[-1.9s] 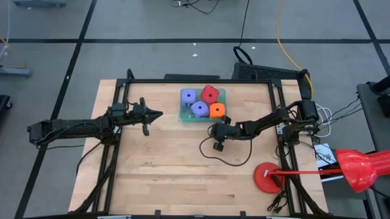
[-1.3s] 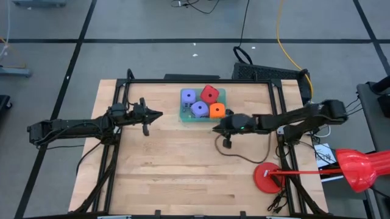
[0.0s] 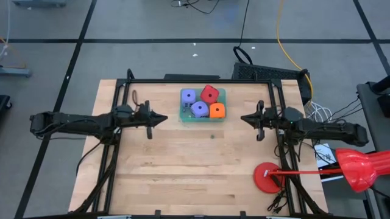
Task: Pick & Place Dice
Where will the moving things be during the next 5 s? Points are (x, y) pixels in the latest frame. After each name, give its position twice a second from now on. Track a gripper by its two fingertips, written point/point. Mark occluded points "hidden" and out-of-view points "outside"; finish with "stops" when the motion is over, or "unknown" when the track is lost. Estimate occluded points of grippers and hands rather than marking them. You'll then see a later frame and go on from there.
small green die: (212, 136) (215, 144) hidden hidden (224, 137) (223, 137) (223, 138) hidden hidden hidden hidden
robot's left gripper: (168, 118)/(168, 118) (193, 129)/(193, 130) (208, 143)/(208, 145) (208, 138)/(208, 142) (216, 137)/(216, 143) (225, 134)/(225, 143) (222, 131)/(223, 140) (223, 132)/(224, 142) (221, 132)/(223, 140) (221, 137)/(222, 139) (225, 132)/(225, 134)

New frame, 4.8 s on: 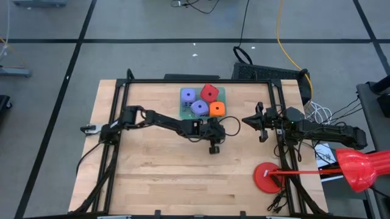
small green die: hidden hidden (179, 105) (171, 105) hidden hidden hidden (187, 109) stops
robot's left gripper: (224, 136)/(224, 138) (207, 110)/(207, 112) (179, 105)/(180, 106) (171, 105)/(171, 106) (184, 105)/(185, 107) (189, 108)/(190, 112) (185, 102)/(188, 110) (164, 104)/(164, 104) (147, 109)/(147, 110) (151, 117)/(151, 117) (154, 124)/(154, 125)

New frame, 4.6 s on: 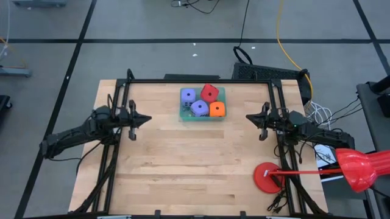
robot's left gripper: (152, 118)/(152, 118) (154, 126)/(154, 126) (155, 126)/(155, 126) (155, 126)/(155, 126) (154, 123)/(154, 123) stops

